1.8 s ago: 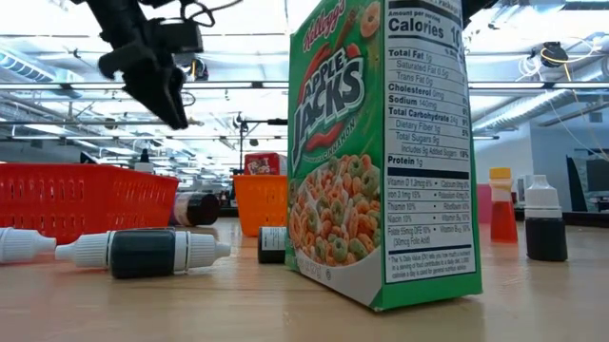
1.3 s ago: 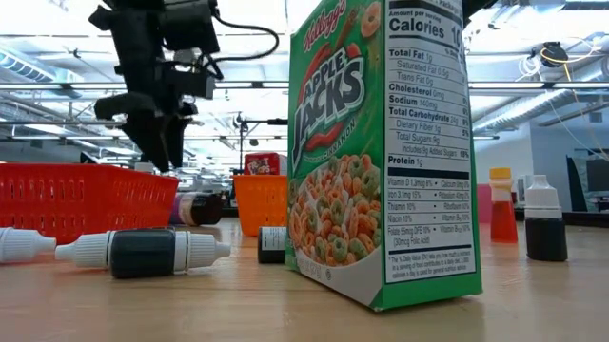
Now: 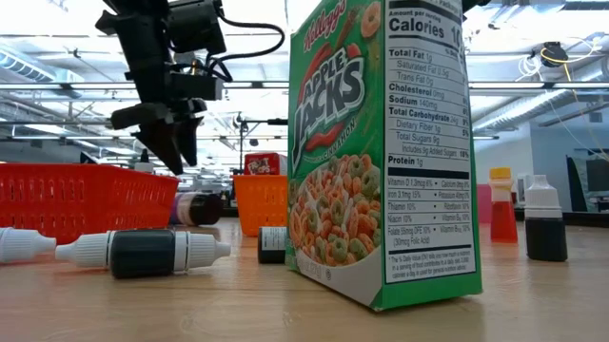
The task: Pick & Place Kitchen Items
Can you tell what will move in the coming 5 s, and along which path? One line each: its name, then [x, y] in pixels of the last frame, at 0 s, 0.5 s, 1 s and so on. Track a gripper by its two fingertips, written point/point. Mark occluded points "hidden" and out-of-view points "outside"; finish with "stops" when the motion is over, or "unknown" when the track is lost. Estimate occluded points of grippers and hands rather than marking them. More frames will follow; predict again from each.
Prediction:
garlic powder jar with purple label and black lid: [188, 209] [188, 209] [189, 208] [191, 195] [184, 118] [159, 107] [131, 115] [105, 124] [97, 132] [107, 136] [96, 173]
robot's left gripper: [195, 166]/[181, 175] [192, 186]/[174, 195] [197, 208]/[179, 215] [196, 196]/[189, 198] [202, 117]/[195, 111] [183, 84]/[172, 72] [156, 98]/[141, 85] [121, 119]/[104, 104] [117, 122]/[100, 107] [127, 126]/[101, 99] [135, 94]/[106, 62]
robot's right gripper: [434, 36]/[423, 49] [434, 36]/[423, 50] [435, 36]/[423, 50] [436, 41]/[425, 55] [434, 39]/[422, 53] [424, 25]/[414, 40] [424, 25]/[414, 40] [421, 22]/[410, 36] [415, 15]/[404, 30] stops

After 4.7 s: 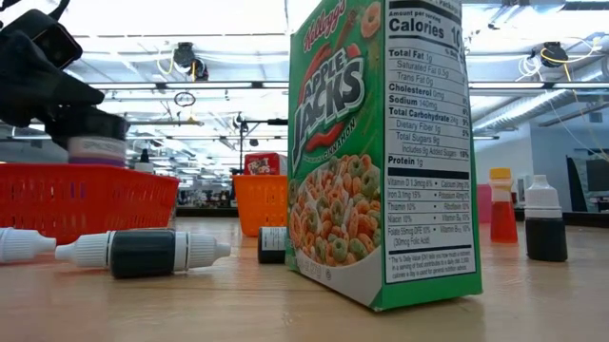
small dark bottle with white label and black nozzle: [144, 186] [144, 186] [144, 186] [144, 186] [144, 186] [144, 186] [144, 186] [144, 186] [180, 146] [211, 123] [244, 133]
robot's left gripper: [128, 126]/[101, 98] [145, 74]/[125, 47] [136, 83]/[150, 77] [129, 105]/[149, 103] [137, 144]/[157, 140] [134, 169]/[154, 167] [136, 179]/[155, 177] [145, 178]/[152, 177] [179, 138]/[185, 136] [212, 104]/[215, 98] [247, 113]/[250, 107]
robot's right gripper: [415, 15]/[404, 30] [415, 15]/[405, 30] [415, 15]/[405, 30] [415, 15]/[405, 30] [415, 15]/[405, 30] [415, 15]/[405, 30] [415, 15]/[404, 30] [415, 16]/[405, 31] [417, 33]/[407, 46] [415, 30]/[404, 44] [414, 29]/[403, 42]

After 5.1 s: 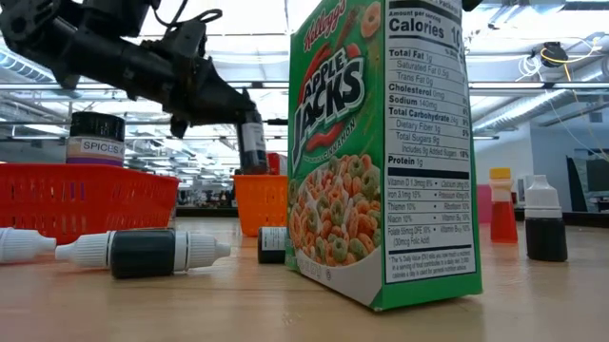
small dark bottle with white label and black nozzle: [251, 136] [264, 144] [278, 159] [287, 162] hidden hidden hidden hidden hidden hidden hidden
robot's left gripper: [252, 116]/[255, 109] [263, 124]/[266, 118] [282, 142]/[288, 137] [282, 142]/[290, 135] [273, 99]/[282, 91] [196, 115]/[208, 115] [152, 124]/[166, 127] [136, 155]/[160, 161] [137, 174]/[160, 180] [141, 185]/[162, 190] [148, 185]/[164, 188]
robot's right gripper: [414, 29]/[403, 42] [414, 29]/[403, 42] [414, 29]/[403, 43] [414, 29]/[403, 43] [414, 29]/[403, 43] [420, 48]/[408, 59] [414, 44]/[402, 56] [414, 44]/[402, 55] [413, 43]/[401, 54] [409, 39]/[398, 51] [404, 33]/[393, 45]

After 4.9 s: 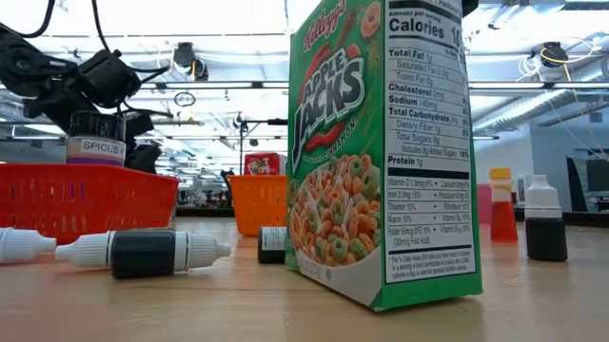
garlic powder jar with purple label and black lid: [95, 174] [95, 174] [95, 174] [95, 174] [95, 174] [95, 174] [95, 174] [93, 173] [91, 173] [85, 172] [72, 170]
red smoked paprika tin: [156, 200] [162, 198] [172, 178] [181, 137] [165, 112] [150, 115] [138, 118] [134, 120] [131, 126] [122, 152] [111, 181]
robot's left gripper: [145, 186]/[163, 190] [153, 187]/[165, 188] [167, 168]/[176, 168] [183, 126]/[185, 119] [173, 106]/[168, 94] [159, 108]/[154, 96] [148, 109]/[142, 97] [143, 114]/[136, 100] [144, 115]/[136, 101] [147, 127]/[142, 117] [155, 122]/[148, 109]

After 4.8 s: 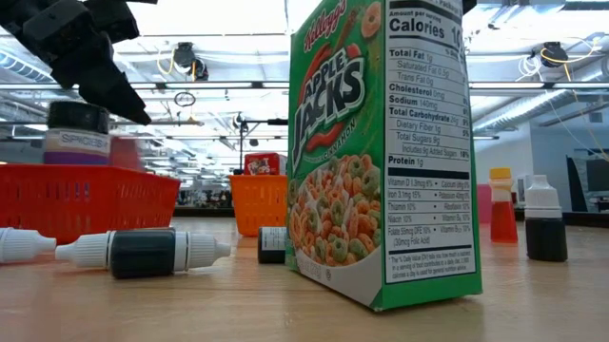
red smoked paprika tin: [108, 178] [115, 186] stops
brown seasoning pouch: hidden hidden hidden hidden hidden hidden hidden hidden [520, 19] [376, 3] [293, 3]
robot's left gripper: [152, 123]/[146, 110] [168, 106]/[162, 88] [179, 89]/[174, 67] [180, 90]/[178, 68] [179, 91]/[179, 67] [179, 91]/[179, 67] [179, 91]/[178, 68] [179, 90]/[179, 67] [190, 70]/[186, 42] [195, 56]/[189, 27] [204, 28]/outside
robot's right gripper: [401, 30]/[391, 42] [410, 38]/[399, 51] [528, 14]/[504, 43] outside outside outside outside outside outside outside outside

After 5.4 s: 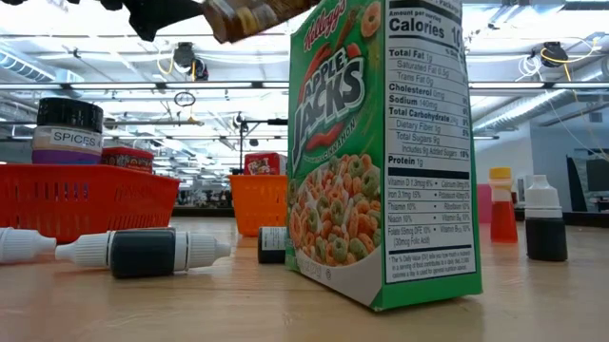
brown seasoning pouch: [261, 4] [263, 17] [264, 23] [265, 27] [263, 30] [254, 28] [209, 22] [136, 17] [89, 28] [85, 71] [81, 105]
robot's left gripper: [207, 9]/outside [241, 19]/outside [263, 39]/[263, 5] [264, 34]/[262, 7] [263, 20]/[263, 19] [261, 22]/[261, 21] [214, 16]/[213, 15] outside [97, 20]/[97, 19] [87, 59]/[86, 59] [95, 112]/[94, 112]
robot's right gripper: outside [274, 1]/[274, 1] [275, 5]/[275, 5] [275, 5]/[275, 5] [276, 7]/[276, 7] [277, 11]/[277, 12] [284, 23]/[283, 30] stops

